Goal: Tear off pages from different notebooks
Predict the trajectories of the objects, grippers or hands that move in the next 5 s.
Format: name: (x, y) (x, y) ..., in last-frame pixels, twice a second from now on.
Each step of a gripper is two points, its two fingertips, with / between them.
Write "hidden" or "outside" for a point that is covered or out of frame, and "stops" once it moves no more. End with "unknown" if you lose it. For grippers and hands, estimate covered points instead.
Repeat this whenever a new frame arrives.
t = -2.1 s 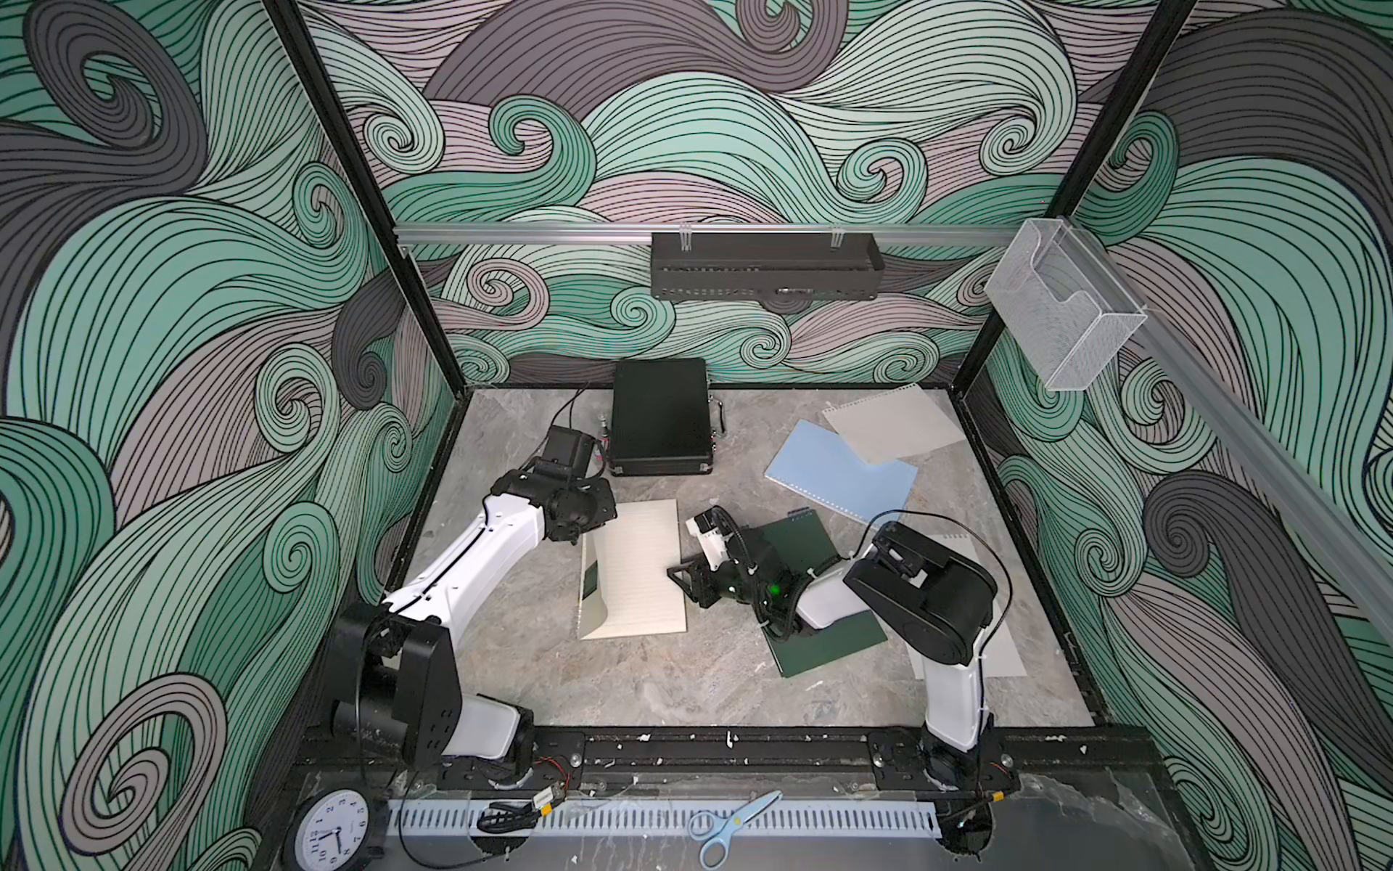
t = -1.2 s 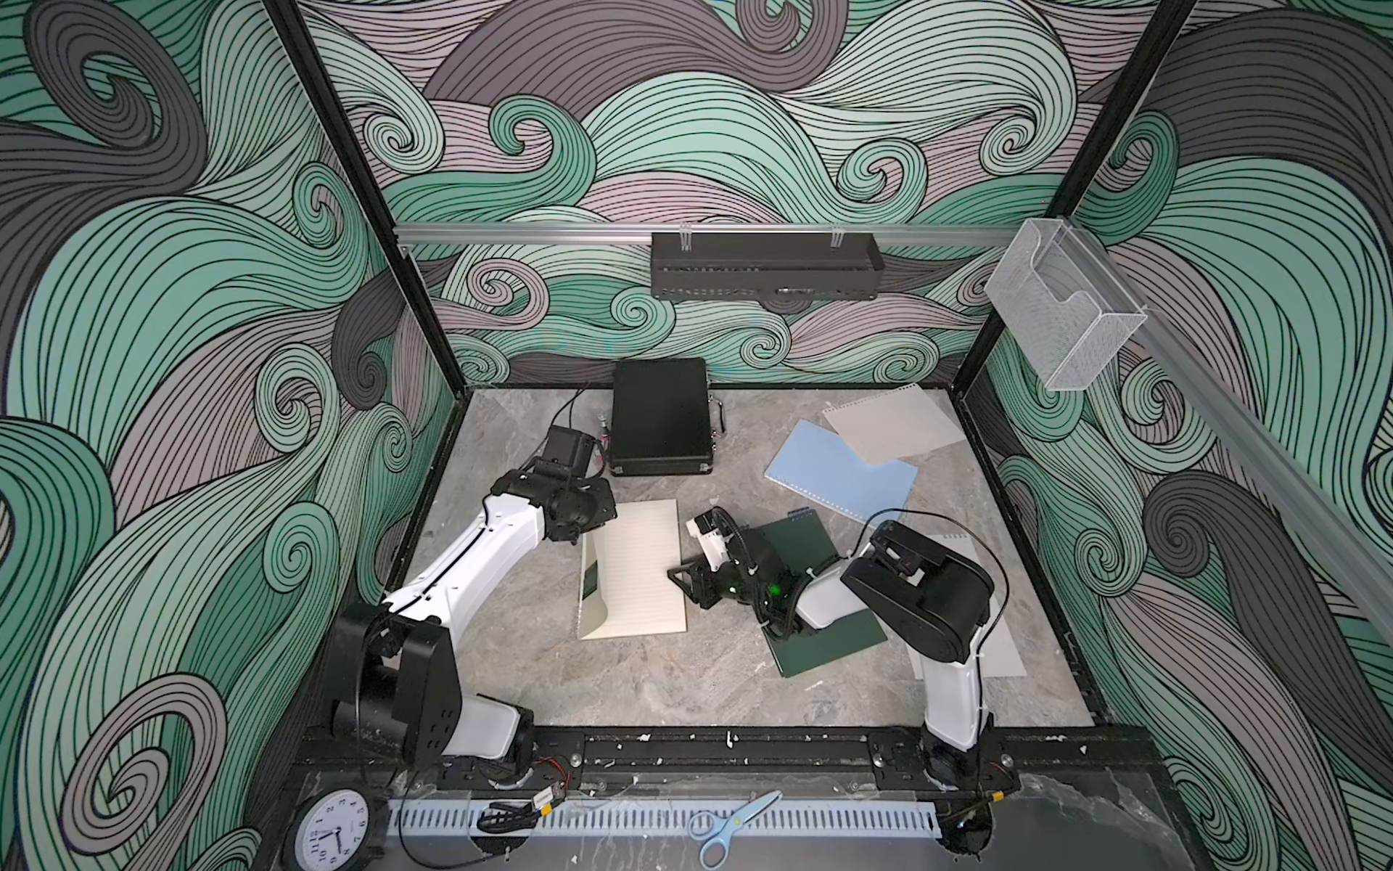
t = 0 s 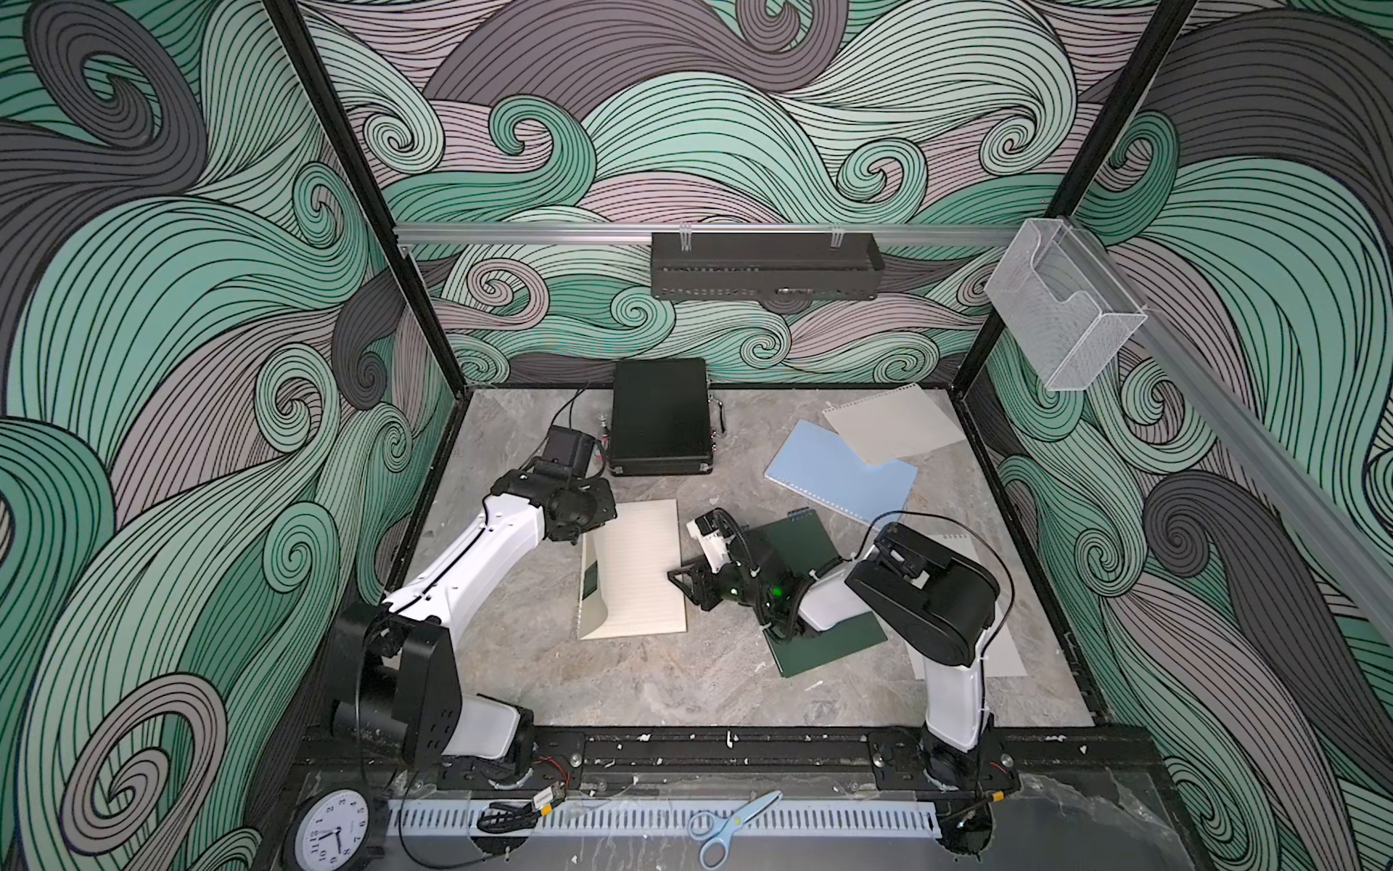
robot's right gripper: (669, 575)/(681, 567) (665, 576)/(677, 568) (676, 574)/(688, 570) (679, 591)/(690, 589) (674, 596)/(684, 594) (676, 595)/(686, 593) (675, 596)/(684, 593) stops

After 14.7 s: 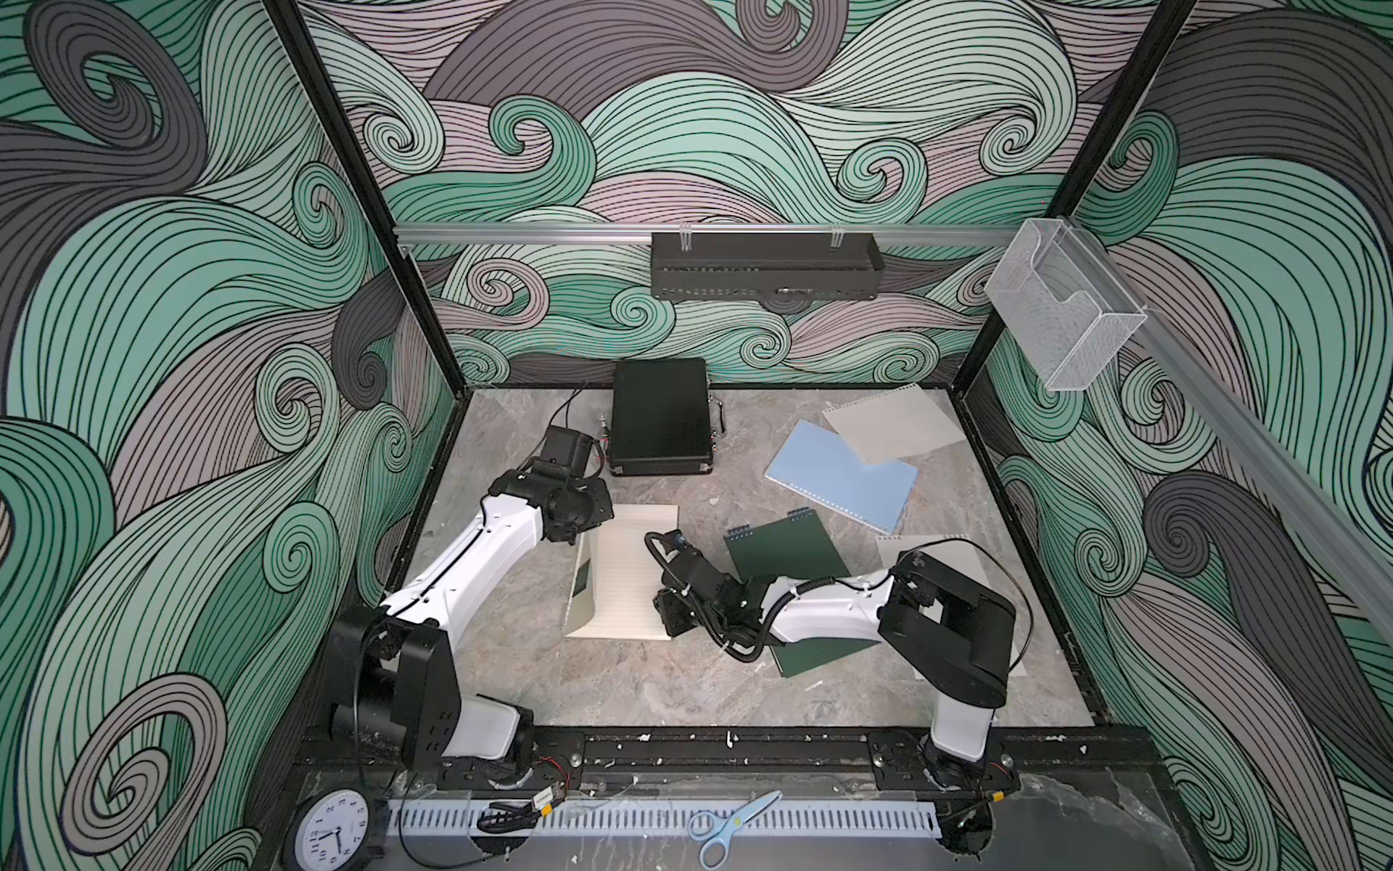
robot's right gripper: (655, 603)/(671, 596) (652, 606)/(666, 600) (648, 603)/(663, 599) (649, 602)/(666, 600) (649, 609)/(661, 607) (645, 610)/(659, 611) (632, 603)/(649, 609) (633, 606)/(651, 613) (627, 603)/(644, 612) (621, 561)/(638, 571) (636, 564)/(636, 564)

